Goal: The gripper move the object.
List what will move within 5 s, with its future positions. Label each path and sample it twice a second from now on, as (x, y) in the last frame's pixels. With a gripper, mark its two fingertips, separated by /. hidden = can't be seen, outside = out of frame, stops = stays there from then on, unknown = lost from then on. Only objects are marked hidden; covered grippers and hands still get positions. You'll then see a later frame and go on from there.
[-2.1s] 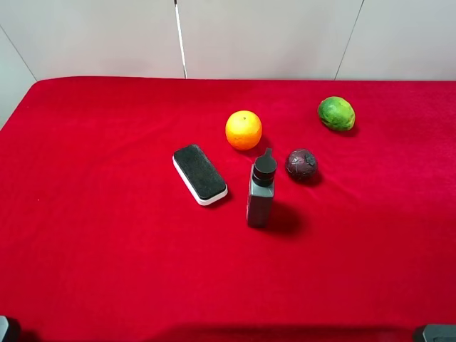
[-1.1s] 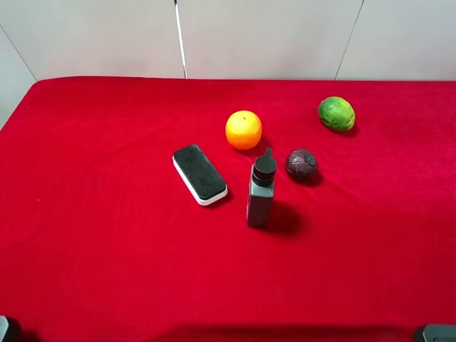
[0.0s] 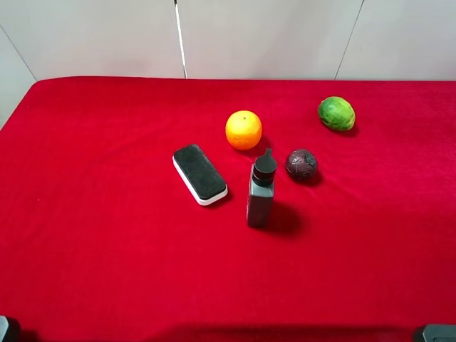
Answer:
black robot gripper: outside outside (392, 105)/(455, 107) (319, 112)/(393, 112) (247, 119)/(330, 118) (231, 152)/(310, 149) (226, 171)/(300, 165) (222, 186)/(291, 177) (222, 190)/(287, 181) (223, 197)/(284, 191) (229, 198)/(279, 193)

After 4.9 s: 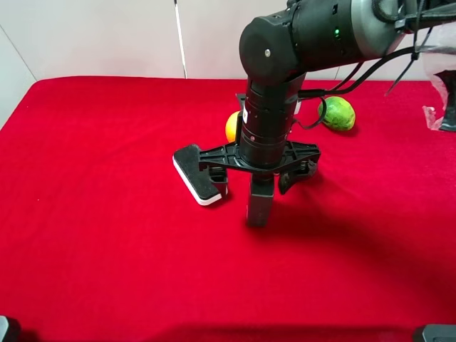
dark gray pump bottle: (261, 191) (258, 191) (259, 190) (267, 173) (274, 157) (278, 131) (309, 106) (361, 90) (385, 86) (409, 81) (402, 93)
black robot gripper: (224, 197)/(281, 193) (242, 198)/(270, 194) (244, 198)/(270, 193) (251, 182)/(280, 177) (259, 165)/(289, 160) (261, 142)/(294, 137) (294, 114)/(326, 113) (347, 98)/(378, 97) (372, 92)/(402, 92) (396, 87)/(424, 87) (390, 99)/(415, 99)

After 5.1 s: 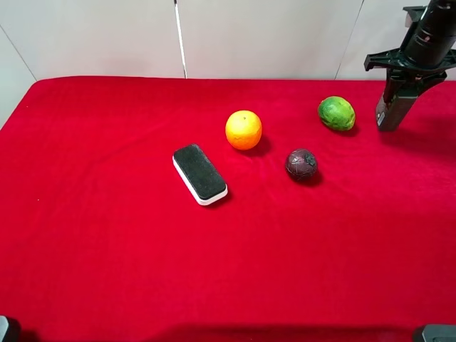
dark gray pump bottle: (399, 97) (392, 108) stops
black robot gripper: (386, 103)/(411, 103) (379, 113)/(403, 112) (372, 113)/(410, 111) (365, 113)/(416, 110) (363, 111)/(414, 108) (376, 93)/(431, 89) (399, 62)/(441, 58) (423, 31)/(451, 27) (452, 14)/(455, 9) outside outside

